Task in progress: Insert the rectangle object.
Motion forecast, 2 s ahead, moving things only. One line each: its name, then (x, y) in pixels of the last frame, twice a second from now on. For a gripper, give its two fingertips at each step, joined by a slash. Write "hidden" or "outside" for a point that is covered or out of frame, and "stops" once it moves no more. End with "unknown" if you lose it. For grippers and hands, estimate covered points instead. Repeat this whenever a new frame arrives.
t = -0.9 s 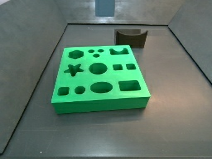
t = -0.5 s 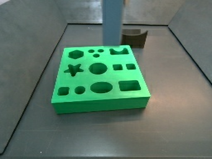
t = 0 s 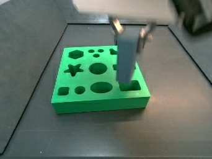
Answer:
blue rectangular block: (127, 58) (125, 70) (124, 70) (129, 71) (135, 81)
green shape-sorting board: (100, 78) (100, 78) (100, 78) (100, 79) (103, 82)
gripper: (138, 50)/(120, 47) (136, 68)/(122, 61) (134, 70)/(124, 60) (137, 71)/(131, 60) (146, 86)/(141, 75)

